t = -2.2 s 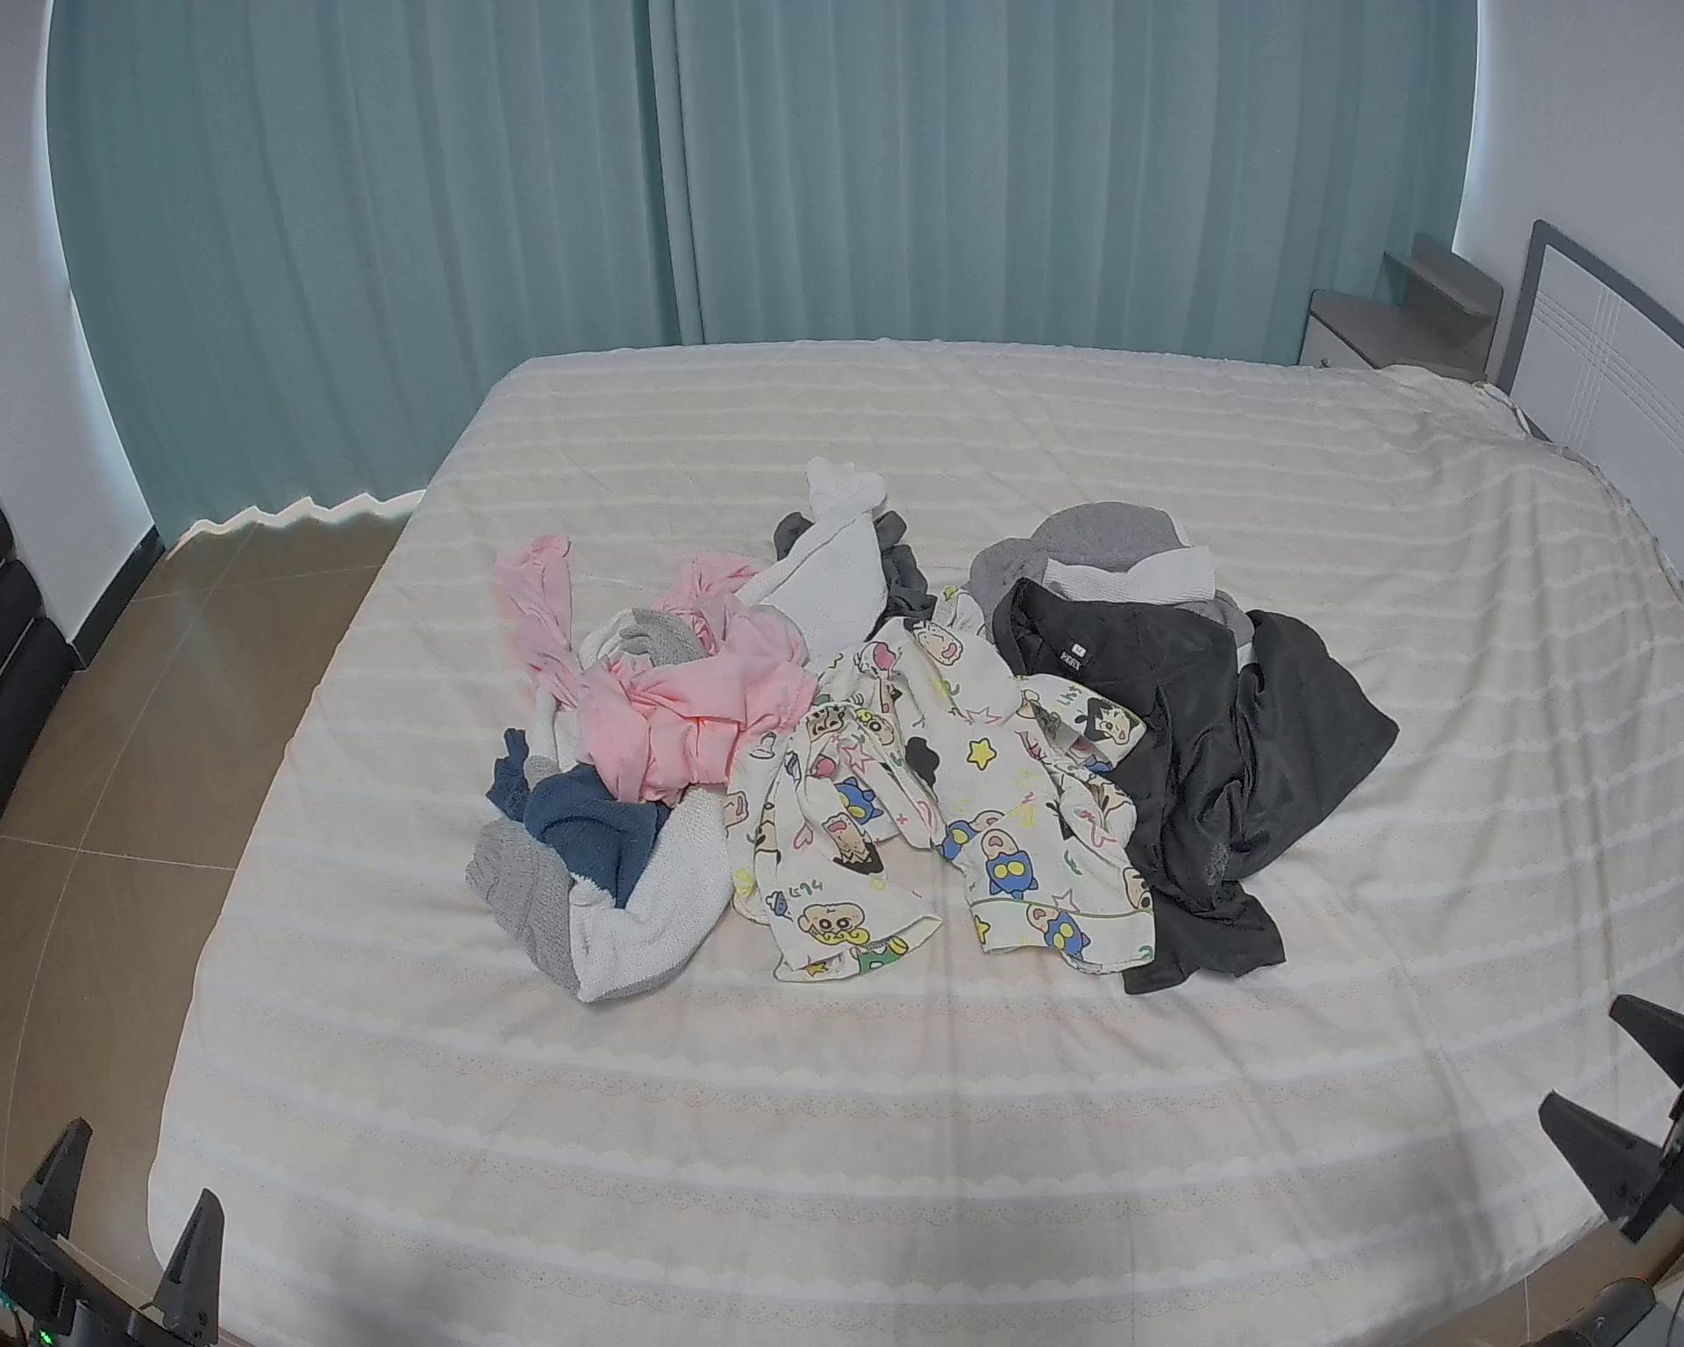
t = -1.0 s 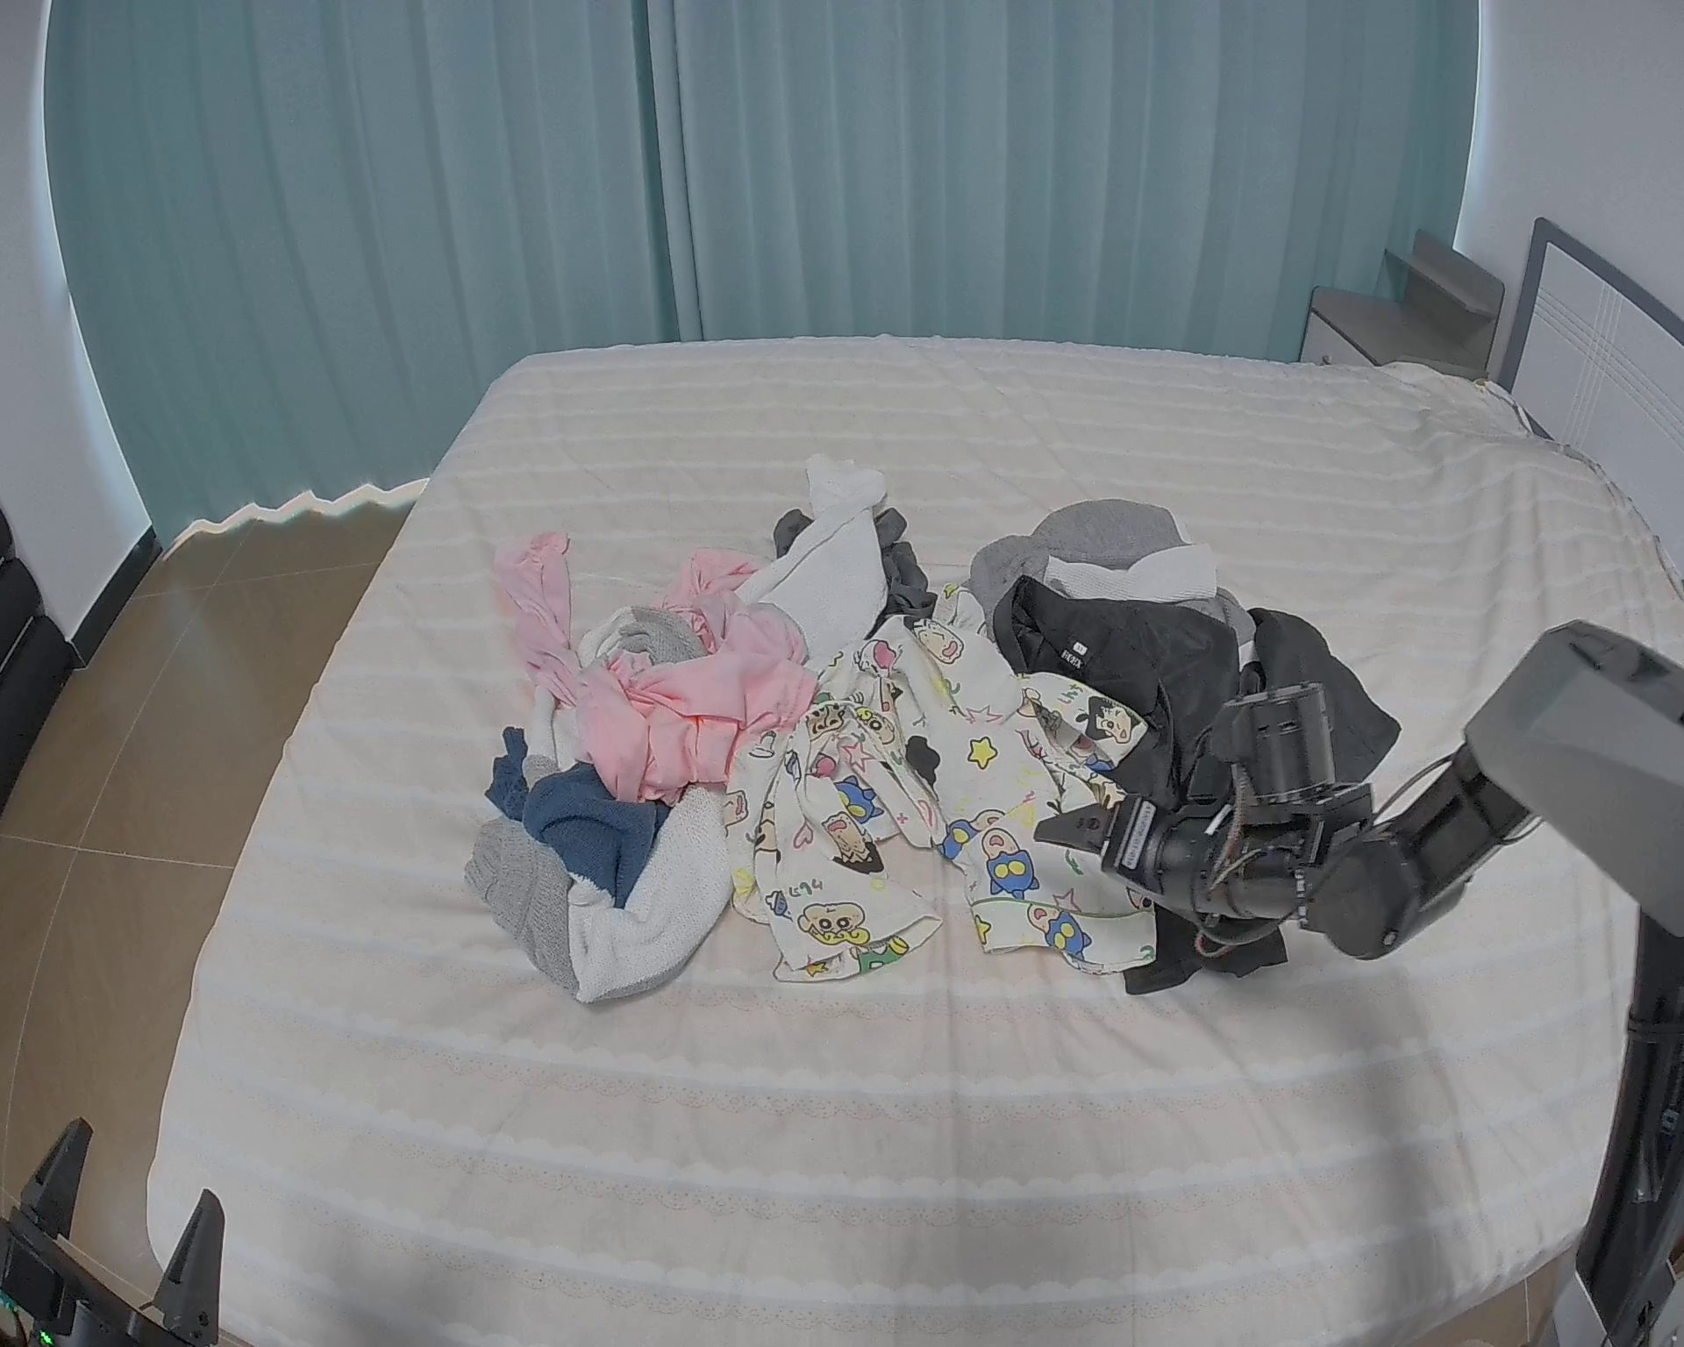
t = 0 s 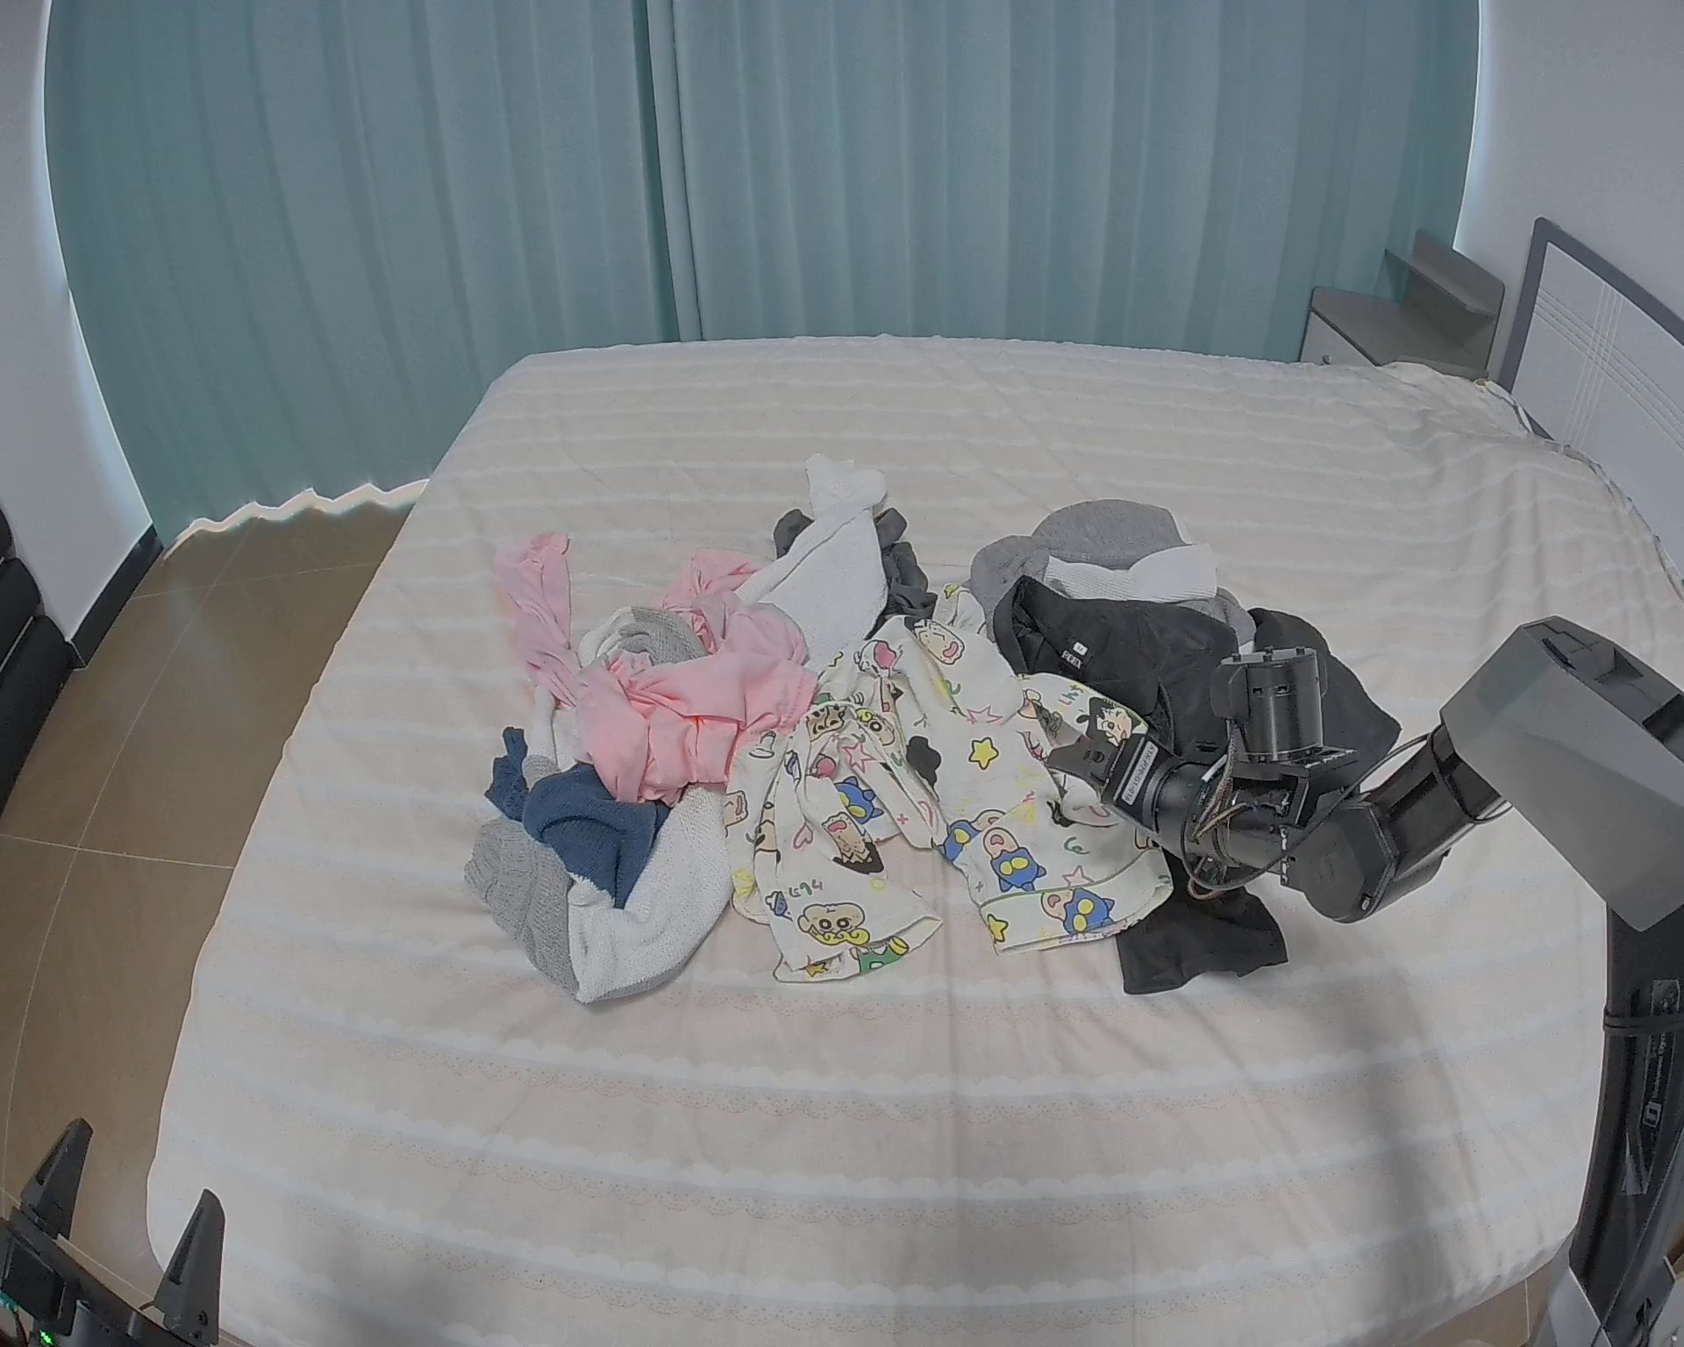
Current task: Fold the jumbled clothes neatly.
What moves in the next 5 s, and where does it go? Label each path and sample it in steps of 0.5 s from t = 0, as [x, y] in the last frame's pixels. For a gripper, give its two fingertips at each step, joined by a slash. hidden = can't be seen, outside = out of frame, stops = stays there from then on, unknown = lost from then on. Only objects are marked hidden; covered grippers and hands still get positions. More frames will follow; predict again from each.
white cartoon-print pajama shirt: [942, 789] [942, 789] [942, 789] [942, 789] [942, 791] [940, 798] [956, 807] [976, 816] [1033, 794] [1045, 696] [1030, 603]
robot's left gripper: [85, 1132]/[204, 1202] [85, 1132]/[204, 1202] [85, 1132]/[203, 1202] [85, 1132]/[204, 1202] [85, 1132]/[203, 1202] [85, 1132]/[204, 1202] [85, 1132]/[204, 1202] [86, 1127]/[215, 1213] [18, 984]/[125, 1144] [391, 1056]/[485, 1246] [657, 1030]/[760, 1181]
robot's right gripper: [1053, 744]/[1135, 803] [1059, 806]/[1146, 863] [1061, 729]/[1145, 787] [1043, 776]/[1137, 805] [1014, 815]/[1110, 833] [1066, 845]/[1071, 846] [1099, 912]/[1104, 913] [1172, 851]/[1177, 850] [1205, 680]/[1208, 680] [1186, 373]/[1188, 377] [1090, 155]/[1094, 163]

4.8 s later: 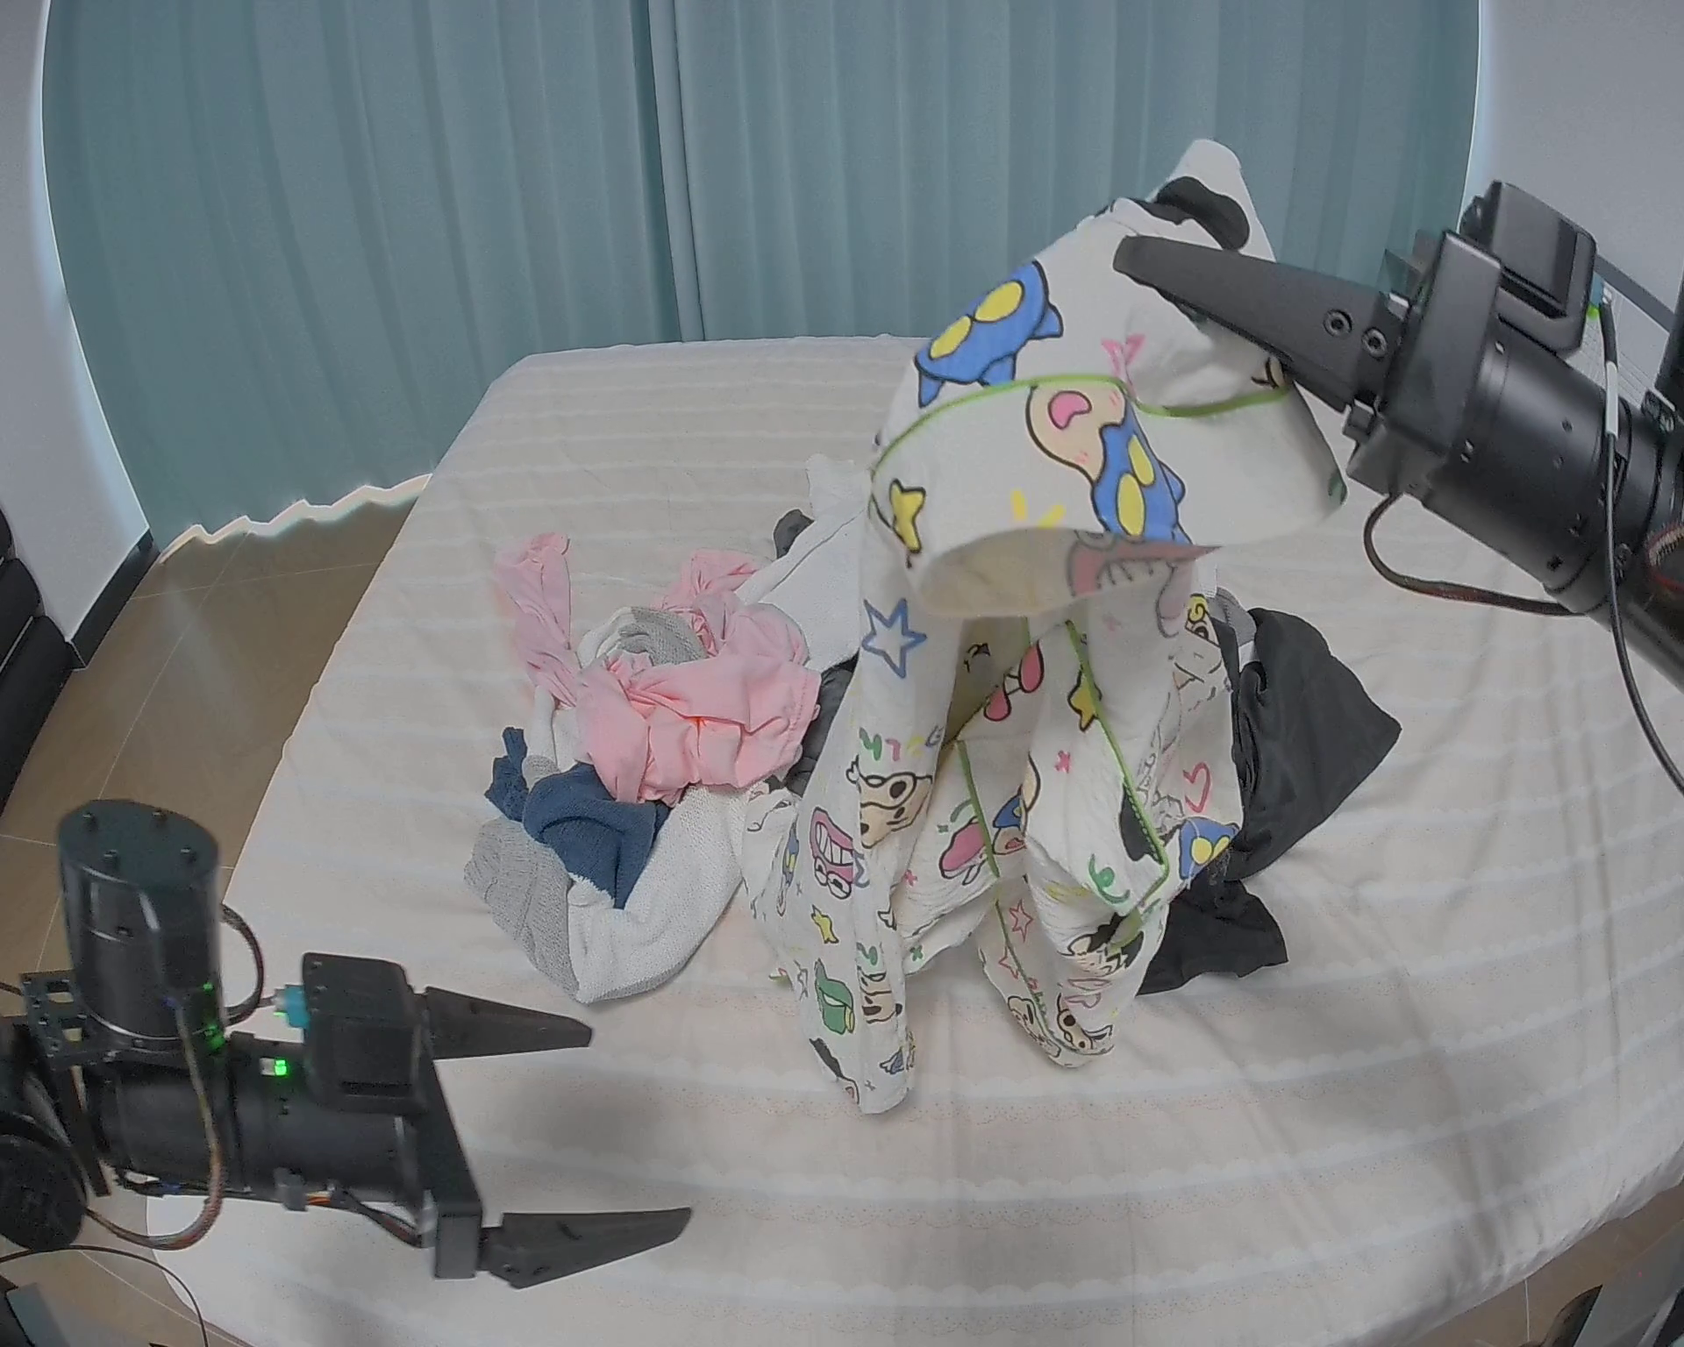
white cartoon-print pajama shirt: [1047, 626] [1005, 568] [1000, 584] [1026, 558] [1055, 623] [1084, 687] [1093, 727] [1022, 667] [975, 649] [965, 691] [965, 713]
robot's left gripper: [577, 1037]/[670, 1214] [756, 994]/[891, 1107] [836, 982]/[995, 1039] [802, 926]/[958, 966] [838, 930]/[911, 946] [796, 960]/[803, 962] [578, 658]/[586, 658] [381, 440]/[389, 438] [286, 463]/[293, 460] [245, 485]/[252, 482] [242, 528]/[249, 526]
robot's right gripper: [1136, 203]/[1140, 211] [1064, 140]/[1068, 148] [1063, 146]/[1068, 154] [1098, 123]/[1102, 131] [1136, 133]/[1140, 141] [1205, 198]/[1208, 206] [1334, 422]/[1336, 427] [1494, 412]/[1494, 417] [1578, 376]/[1576, 381] [1621, 374]/[1618, 379] [1616, 415]/[1612, 420]

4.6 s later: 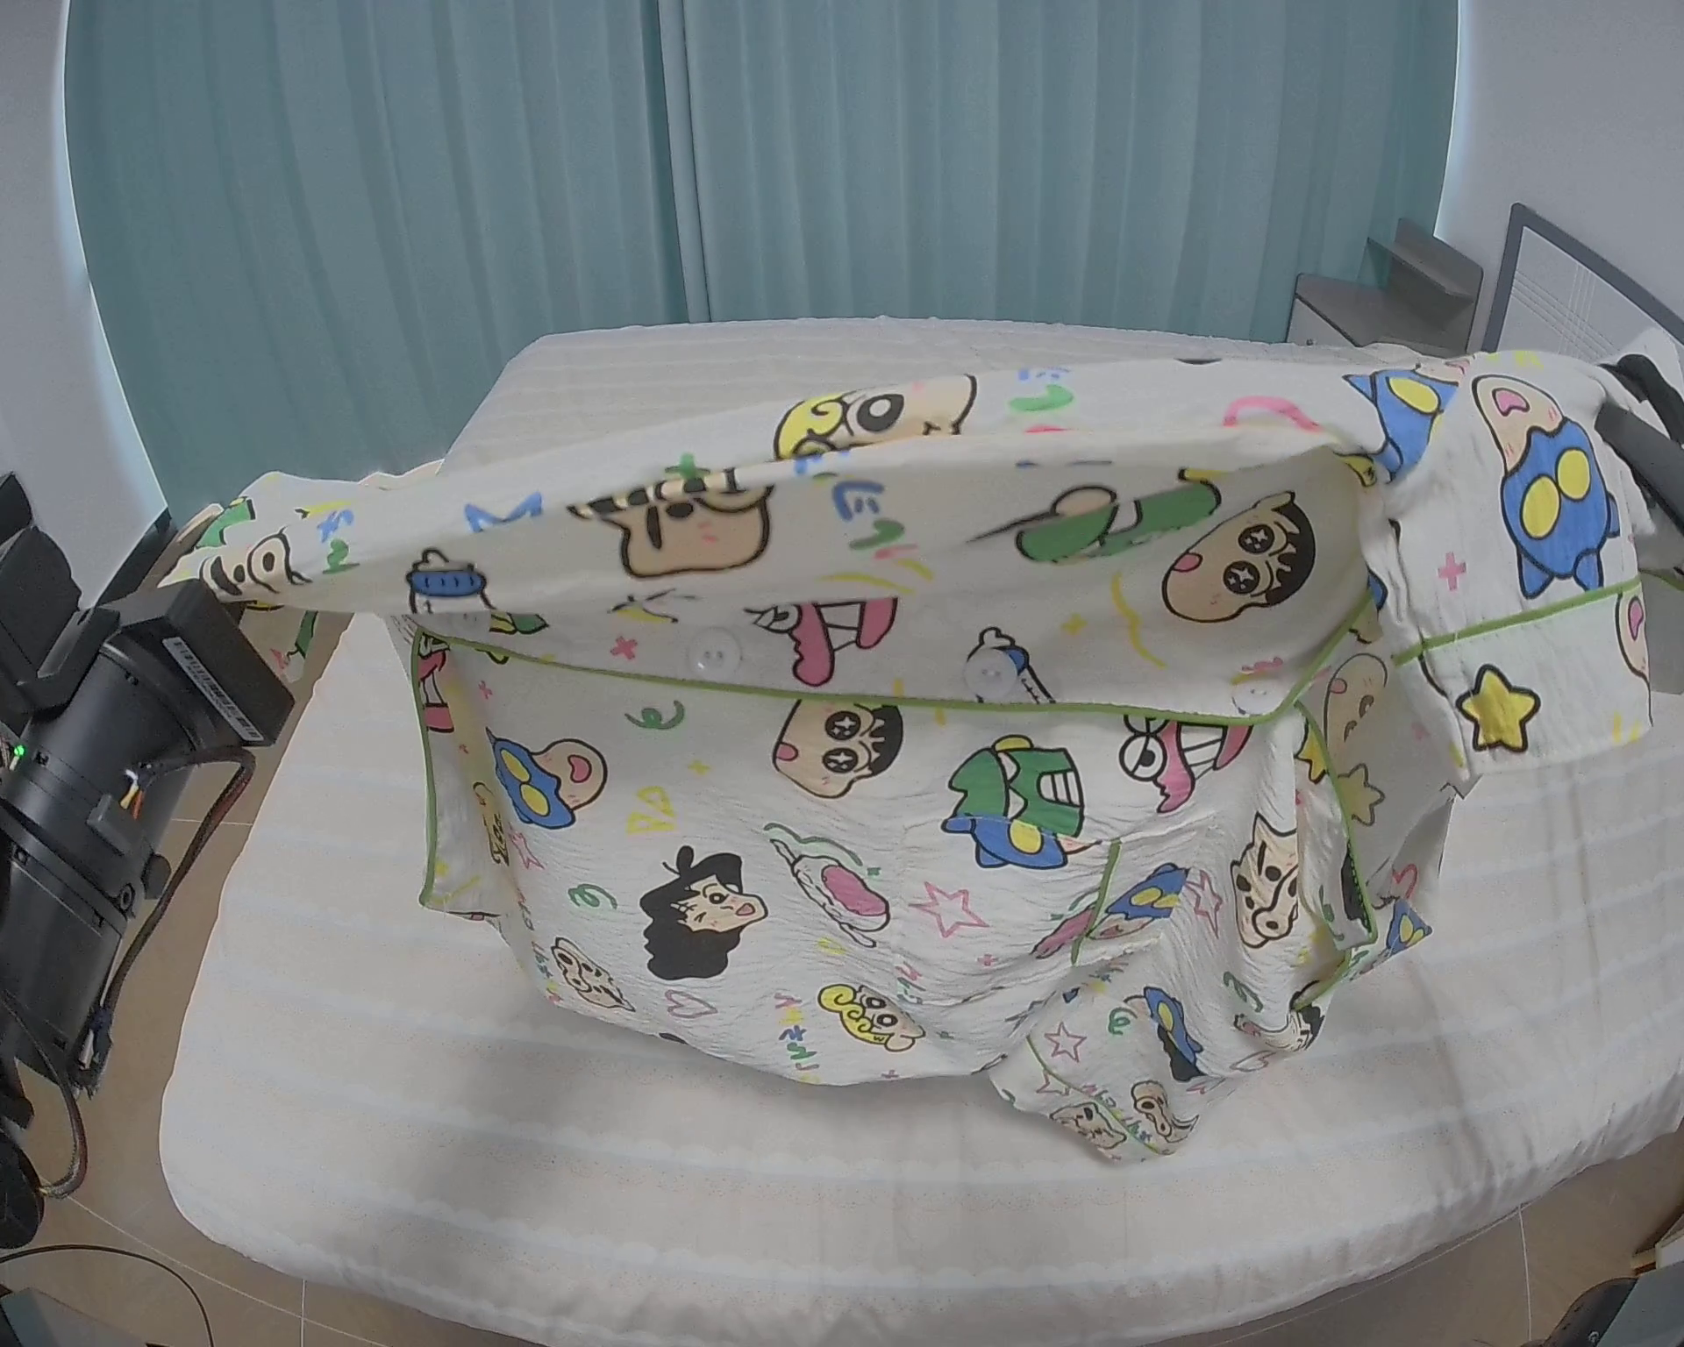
white cartoon-print pajama shirt: [963, 700] [965, 716] [967, 733] [968, 745] [968, 754] [968, 764] [970, 770] [984, 767] [993, 766] [1004, 831] [1016, 913]
robot's left gripper: [242, 494]/[248, 492] [243, 529]/[250, 527] [242, 534]/[249, 532] [245, 534]/[252, 532] [248, 535]/[255, 533] [255, 536]/[262, 535] [258, 538]/[264, 536] [259, 547]/[266, 545] [266, 586]/[273, 585] [277, 640]/[284, 640] [330, 793]/[337, 794]
robot's right gripper: [1620, 389]/[1616, 394] [1619, 412]/[1616, 416] [1619, 426]/[1615, 430] [1633, 452]/[1630, 456] [1633, 453]/[1630, 456] [1622, 486]/[1619, 489] [1624, 511]/[1621, 514] [1647, 487]/[1643, 490] [1663, 490]/[1659, 492] outside/[1681, 511] [1583, 695]/[1580, 696]

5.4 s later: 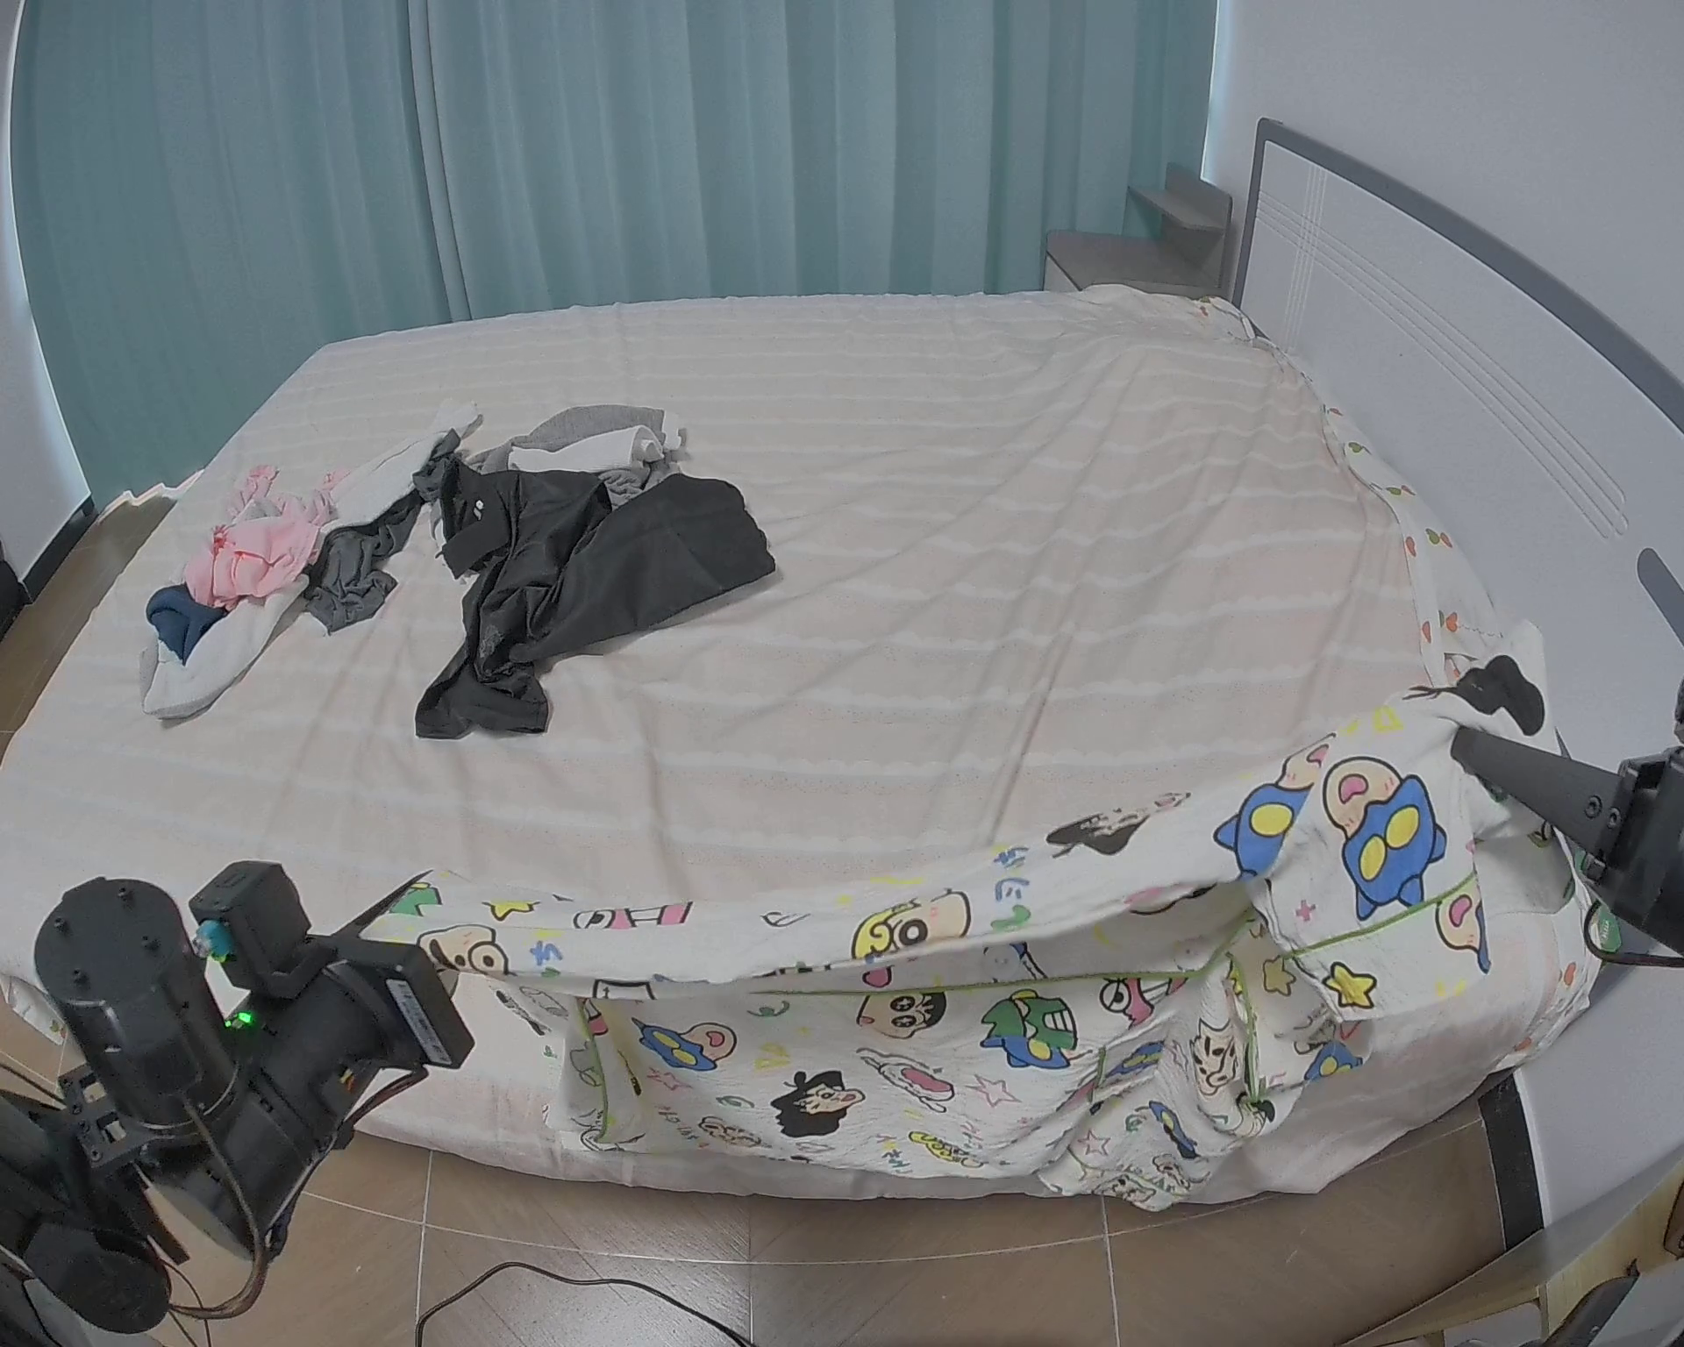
white cartoon-print pajama shirt: [1026, 979] [987, 982] [965, 990] [968, 1004] [967, 1012] [964, 1010] [959, 997] stops
robot's left gripper: [424, 882]/[431, 882] [522, 794]/[528, 793] [610, 757]/[616, 756] [668, 800]/[674, 800] [678, 774]/[683, 774] [604, 779]/[717, 754] [526, 755]/[634, 720] [452, 772]/[559, 718] [469, 895]/[561, 813] stops
robot's right gripper: [1471, 714]/[1471, 715] [1354, 682]/[1356, 683] [1302, 684]/[1306, 686] [1256, 711]/[1260, 713] [1250, 745]/[1253, 747] [1224, 724]/[1283, 758] [1276, 743]/[1328, 798] [1225, 769]/[1262, 860] [1178, 771]/[1220, 867] [1153, 796]/[1184, 856] [1170, 727]/[1172, 731]

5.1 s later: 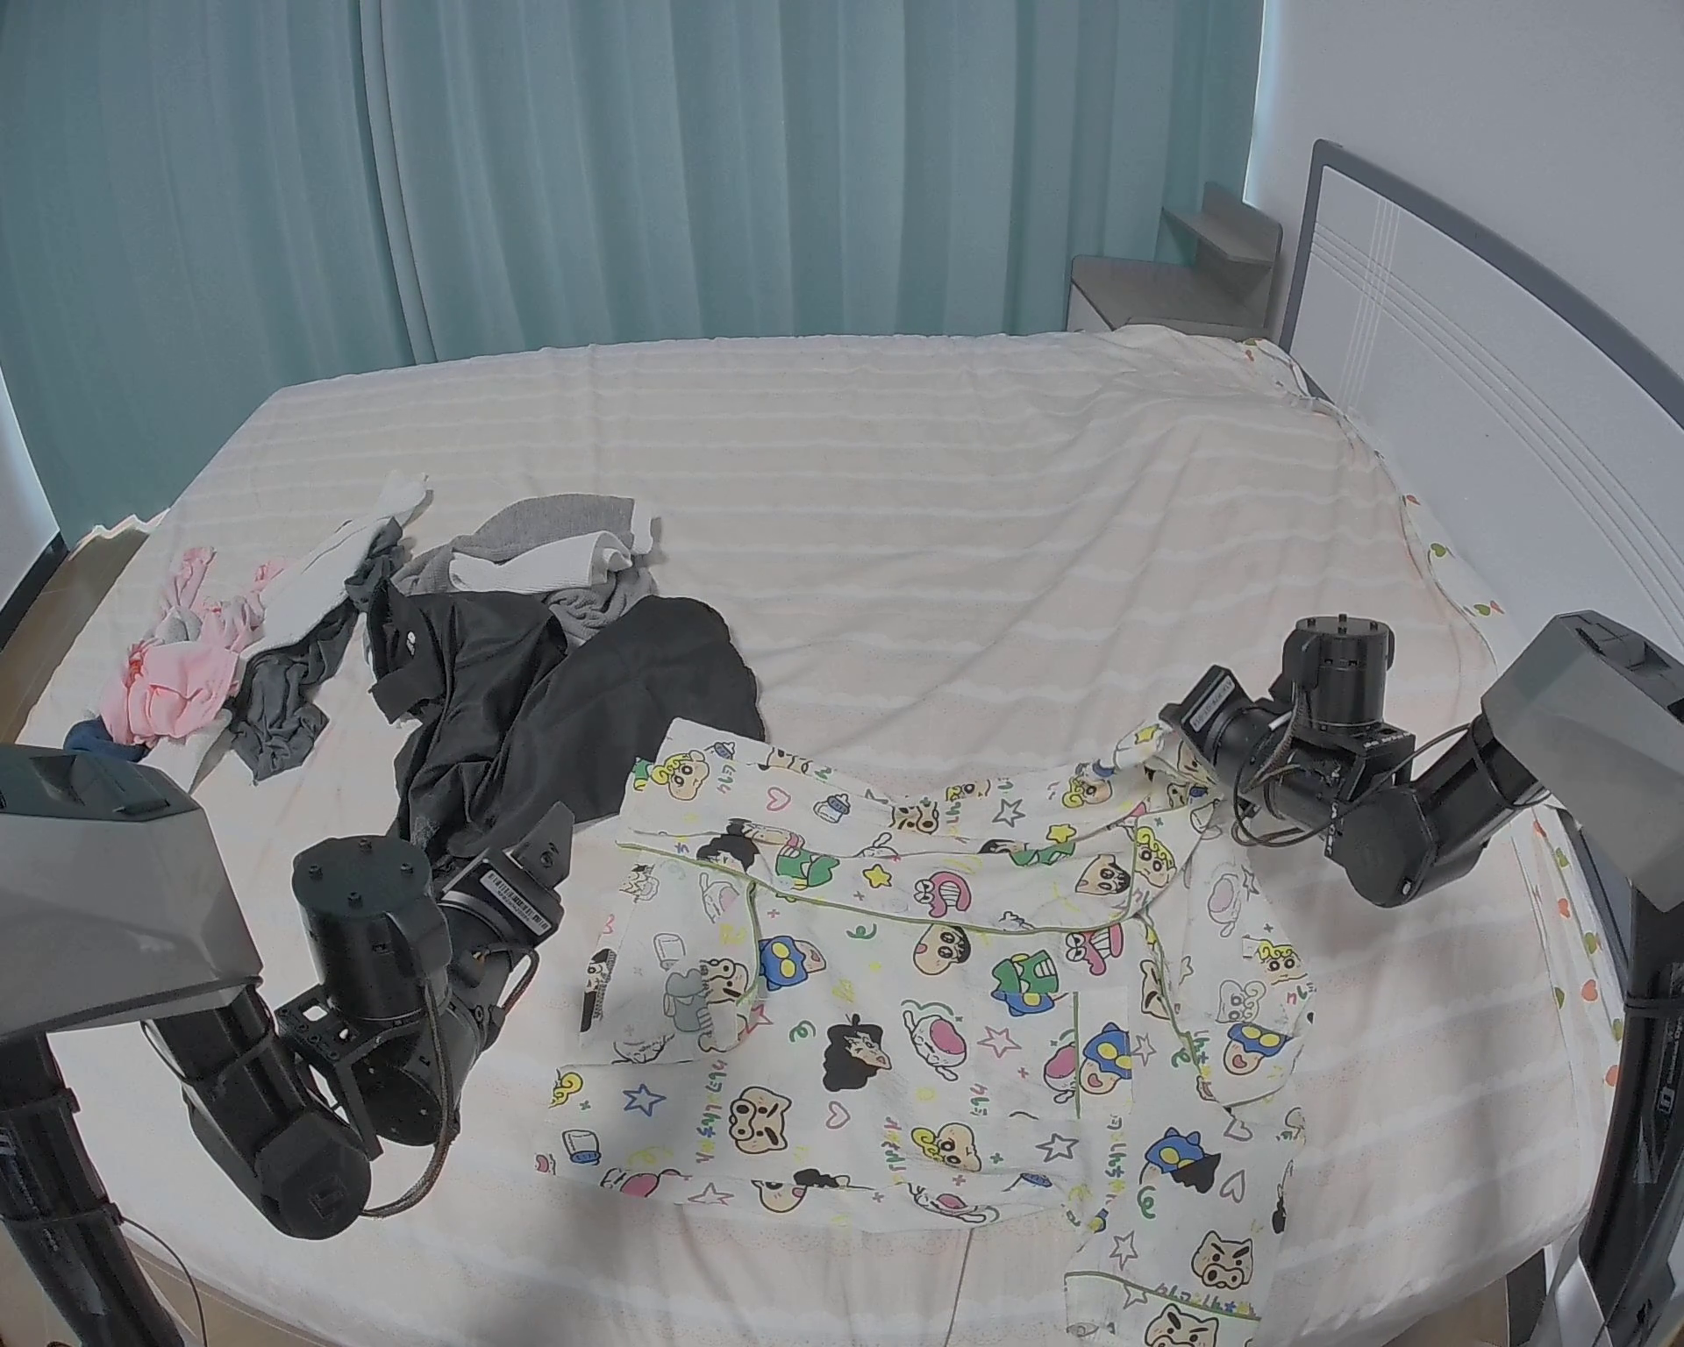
robot's left gripper: [458, 894]/[549, 810] [458, 898]/[548, 815] [461, 908]/[552, 828] [463, 911]/[554, 831] [464, 913]/[555, 833] [464, 913]/[556, 834] [465, 914]/[556, 835] [462, 914]/[552, 834] [453, 913]/[542, 832] [491, 960]/[594, 916] [591, 993]/[713, 989]
robot's right gripper: [1163, 695]/[1165, 698] [1126, 627]/[1134, 632] [1114, 577]/[1189, 625] [1140, 560]/[1204, 629] [1173, 624]/[1246, 678] [1181, 673]/[1253, 732] [1080, 746]/[1151, 816] [1100, 652]/[1165, 723] [1172, 548]/[1228, 623] [1212, 685]/[1280, 759] [1343, 687]/[1412, 763]

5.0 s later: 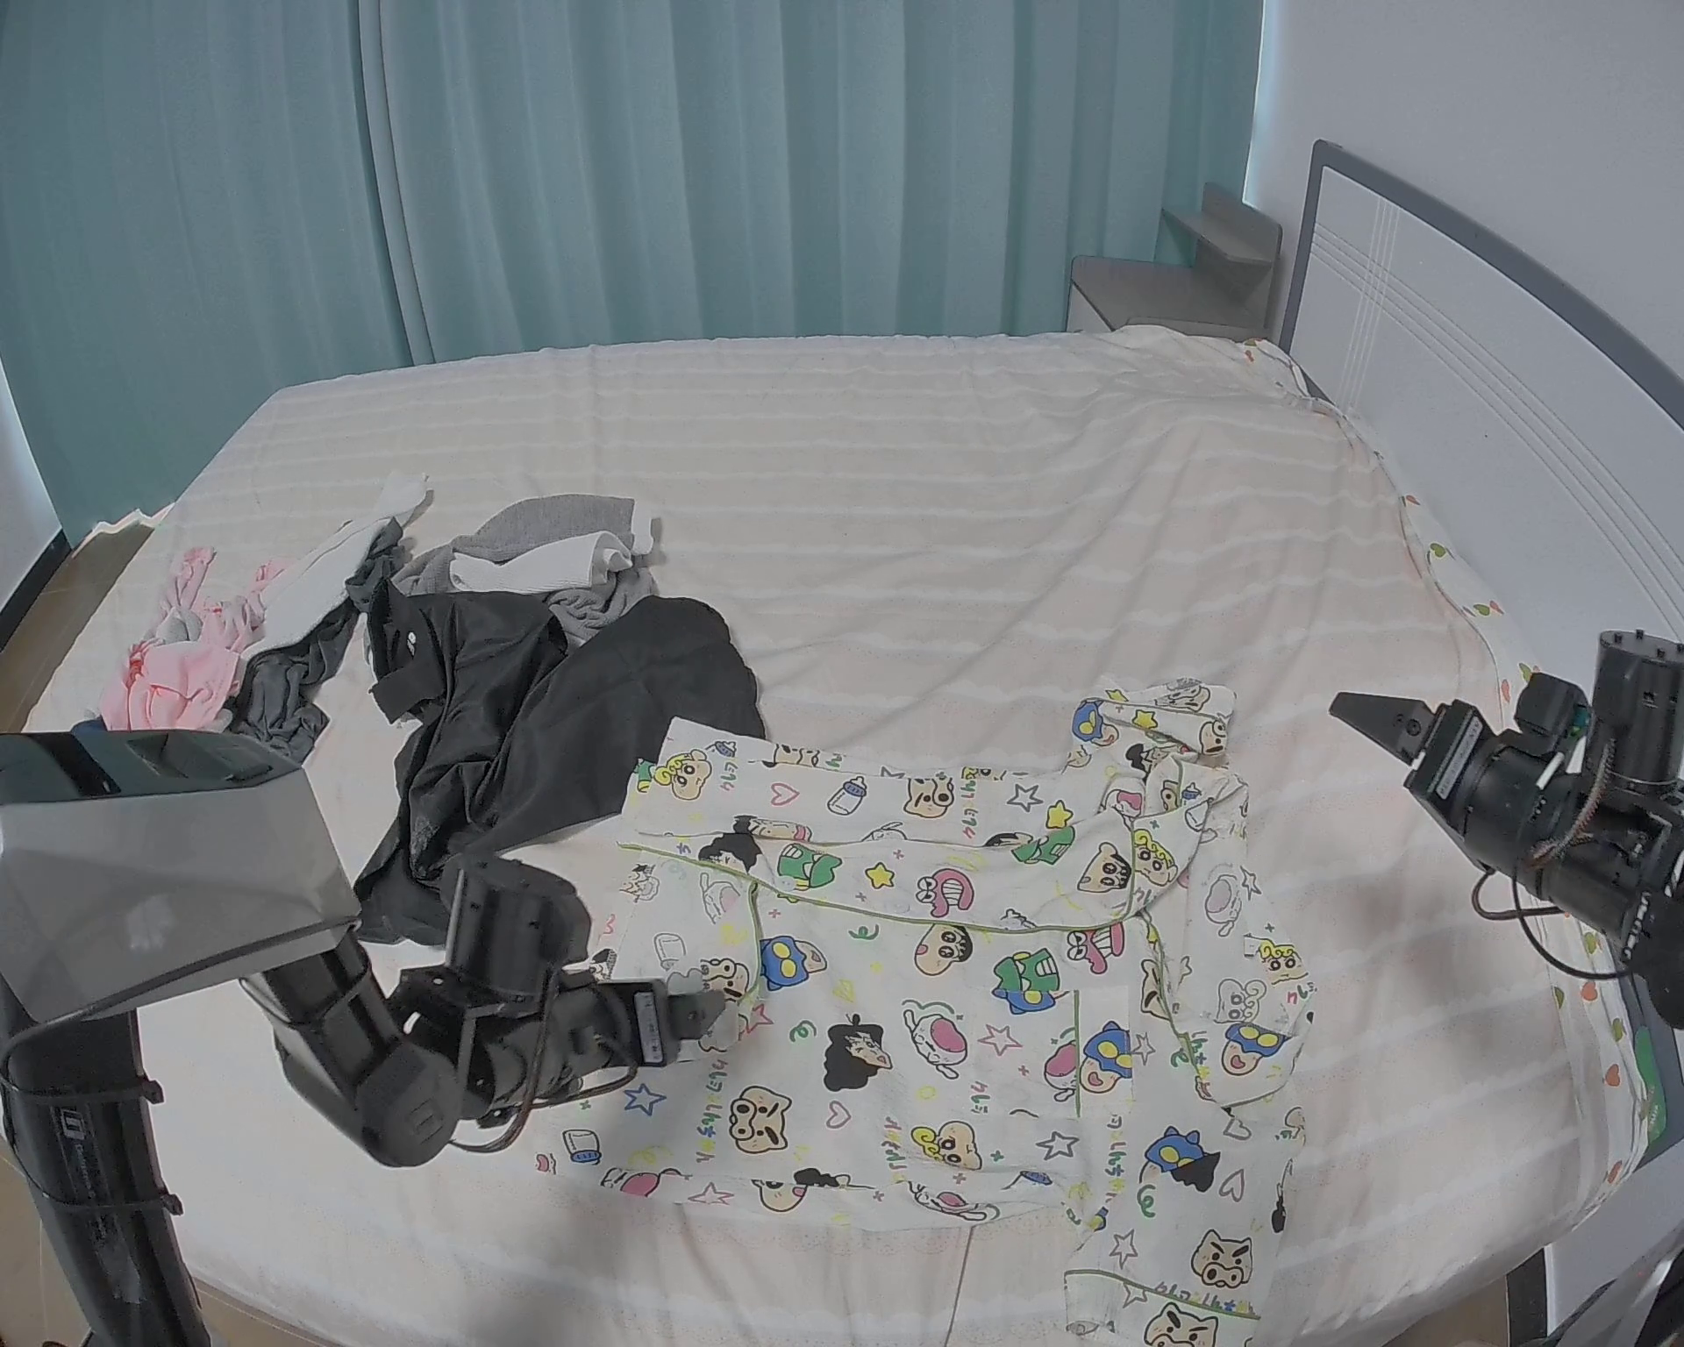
robot's left gripper: [591, 993]/[713, 989] [683, 953]/[814, 971] [684, 960]/[811, 999] [712, 968]/[717, 970] [608, 849]/[614, 851] [589, 839]/[607, 843] [535, 861]/[652, 847] [526, 1111]/[638, 1055] [530, 1176]/[623, 1102] [544, 1167]/[637, 1095] [572, 1142]/[576, 1139]
robot's right gripper: [1343, 687]/[1412, 763] [1481, 710]/[1532, 791] [1513, 697]/[1556, 779] [1510, 704]/[1553, 784] [1508, 705]/[1551, 785] [1506, 708]/[1548, 787] [1502, 718]/[1546, 795] stops

